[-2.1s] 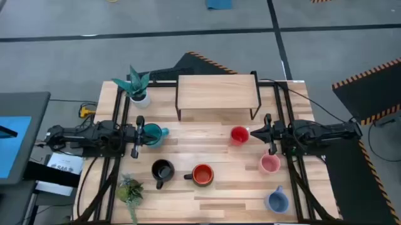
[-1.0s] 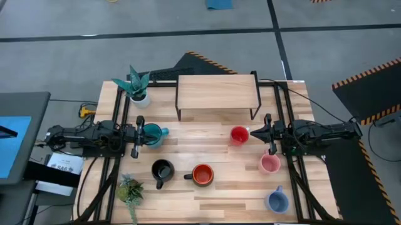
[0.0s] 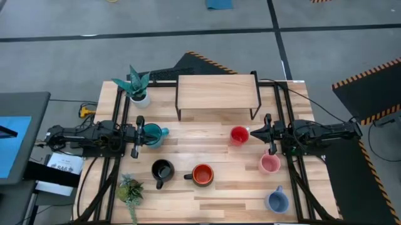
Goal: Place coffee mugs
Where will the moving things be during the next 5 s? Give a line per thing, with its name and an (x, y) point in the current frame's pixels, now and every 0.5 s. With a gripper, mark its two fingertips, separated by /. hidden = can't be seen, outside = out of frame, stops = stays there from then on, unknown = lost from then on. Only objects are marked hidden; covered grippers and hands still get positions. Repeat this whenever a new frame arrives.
teal mug: (154, 136) (154, 136) (154, 136) (154, 136) (154, 136) (154, 136) (154, 136) hidden (155, 134) (171, 118) (202, 81)
robot's left gripper: (158, 139)/(158, 139) (158, 139)/(158, 139) (153, 125)/(153, 125) (161, 123)/(161, 129) (163, 122)/(165, 130) (161, 130)/(167, 136) (157, 135)/(163, 141) (157, 141)/(163, 148) (158, 141)/(159, 142) (171, 123)/(171, 123) (201, 85)/(201, 85)

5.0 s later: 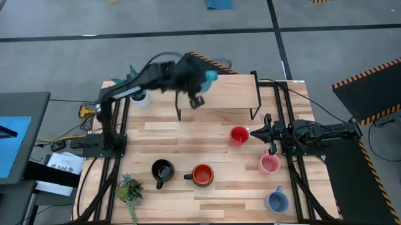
teal mug: (202, 81) (192, 74) stops
robot's left gripper: (201, 85)/(201, 85) (193, 80)/(193, 80) (193, 82)/(194, 83) (193, 83)/(194, 83) (193, 81)/(195, 86) (188, 69)/(192, 75) (196, 93)/(199, 101) (188, 133)/(188, 142) (175, 137)/(174, 146) stops
robot's right gripper: (251, 134)/(251, 133) (251, 134)/(251, 133) (251, 134)/(251, 133) (251, 134)/(251, 133) (251, 134)/(251, 133) (251, 134)/(251, 133) (251, 134)/(251, 133) (251, 134)/(251, 133) (253, 131)/(253, 130) (252, 123)/(251, 121) (239, 143)/(240, 136)

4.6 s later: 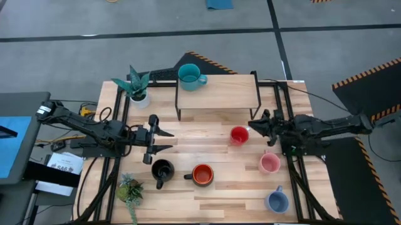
red mug with white handle: (239, 136) (239, 136) (239, 136) (236, 135) (224, 120) hidden hidden (216, 81) stops
robot's right gripper: (248, 125)/(247, 123) (238, 146)/(238, 139) (235, 145)/(236, 138) (235, 142)/(235, 141) (222, 135)/(222, 134) (210, 94)/(211, 93) (209, 90)/(210, 89) (209, 87)/(210, 84) (208, 84)/(210, 81) (213, 89)/(215, 86) (226, 126)/(227, 122)

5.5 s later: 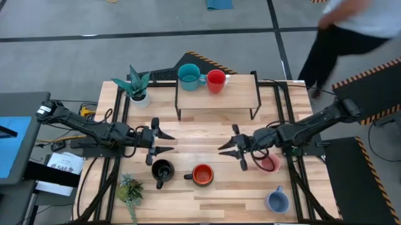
black mug: (163, 173) (163, 173) (163, 173) (171, 164) (182, 153) (198, 106) (193, 97) (189, 97) (191, 96) stops
robot's left gripper: (175, 139)/(174, 148) (171, 157)/(169, 165) (166, 159)/(164, 167) (165, 160)/(164, 164) (184, 137)/(184, 137) (196, 91)/(196, 91) (189, 83)/(189, 83) (185, 86)/(185, 86) (187, 83)/(188, 85) (189, 79)/(191, 83) (190, 76)/(193, 81)

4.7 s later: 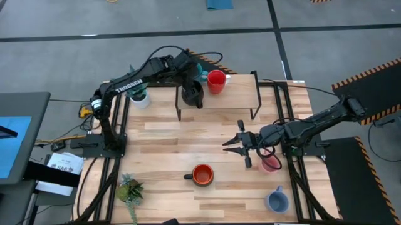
pink mug: (269, 163) (269, 163) (269, 163) (269, 163) (269, 163) (269, 163) hidden hidden hidden (239, 112) (244, 86)
robot's left gripper: (190, 78)/(193, 83) (193, 81)/(195, 86) (192, 112)/(193, 118) (169, 128)/(169, 135) (173, 131)/(173, 137) stops
robot's right gripper: (223, 150)/(223, 145) (223, 150)/(223, 145) (221, 152)/(220, 148) (212, 148)/(212, 144) (218, 166)/(218, 160) (259, 162)/(262, 156) (261, 167)/(266, 162) (262, 167)/(267, 162) (261, 164)/(262, 163) (239, 137)/(239, 136) (243, 90)/(243, 90)

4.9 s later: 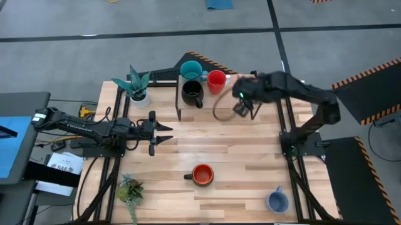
light blue mug: (277, 201) (277, 201) (277, 201) (277, 201) (277, 201) (277, 201) hidden hidden hidden (258, 182) (226, 113)
robot's right gripper: (244, 95)/(244, 94) (239, 87)/(240, 87) (238, 87)/(240, 85) (238, 86)/(242, 81) (243, 96)/(246, 91) (255, 160)/(256, 155) (273, 191)/(274, 185) (276, 196)/(276, 190) (273, 195)/(273, 191) (262, 180)/(262, 179) (234, 109)/(235, 108)

